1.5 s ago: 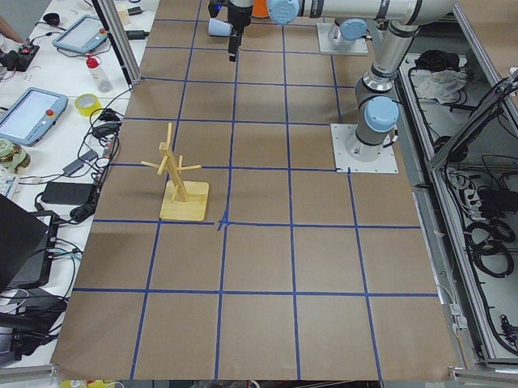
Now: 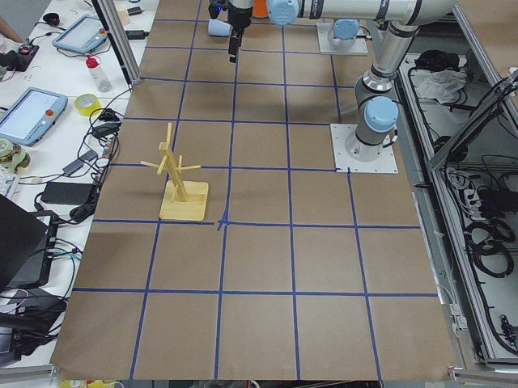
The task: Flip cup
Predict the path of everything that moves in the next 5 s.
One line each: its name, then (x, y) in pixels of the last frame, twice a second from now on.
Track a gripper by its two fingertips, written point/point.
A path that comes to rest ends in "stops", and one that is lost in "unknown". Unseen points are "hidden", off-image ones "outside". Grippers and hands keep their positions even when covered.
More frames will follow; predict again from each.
light blue cup: (219, 27) (219, 27) (219, 27) (217, 27) (219, 44) (224, 68) (228, 78) (231, 84) stops
robot's left gripper: (233, 63)/(238, 48) (233, 63)/(238, 48) (233, 63)/(238, 48) (233, 63)/(238, 48) (233, 63)/(238, 48) (233, 62)/(238, 48) (233, 62)/(238, 48) (233, 63)/(238, 48) (233, 64)/(238, 49) (231, 72)/(235, 55) (227, 88)/(228, 67)
robot's right gripper: (225, 12)/(226, 3) (222, 31)/(224, 22) (221, 35)/(222, 27) (219, 31)/(219, 24) (222, 52)/(214, 44) (232, 72)/(218, 66) (238, 83)/(223, 81) (238, 85)/(224, 83) (240, 79)/(221, 76) (244, 43)/(224, 36) (253, 4)/outside

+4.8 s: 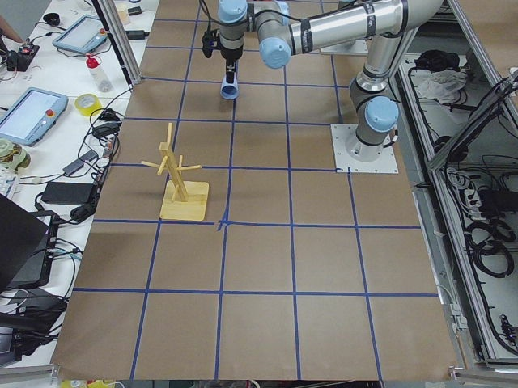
light blue cup: (230, 87) (229, 88) (229, 88) hidden hidden hidden hidden hidden (189, 120) (190, 126) (191, 133)
robot's left gripper: (230, 83)/(232, 63) (225, 90)/(225, 69) (225, 89)/(223, 69) (227, 90)/(225, 71) (229, 88)/(228, 70) (228, 78)/(227, 72) (221, 67)/(221, 66) (205, 82)/(205, 81) (193, 107)/(193, 106) (191, 121)/(192, 121) (195, 125)/(195, 124)
robot's right gripper: (250, 16)/(232, 6) outside outside outside outside stops

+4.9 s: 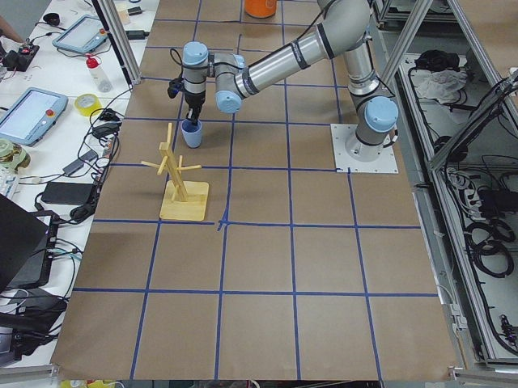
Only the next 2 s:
robot's left gripper: (195, 125)/(195, 124) (196, 123)/(201, 113) (211, 94)/(217, 79) (229, 65)/(233, 52) (232, 61)/(236, 47)

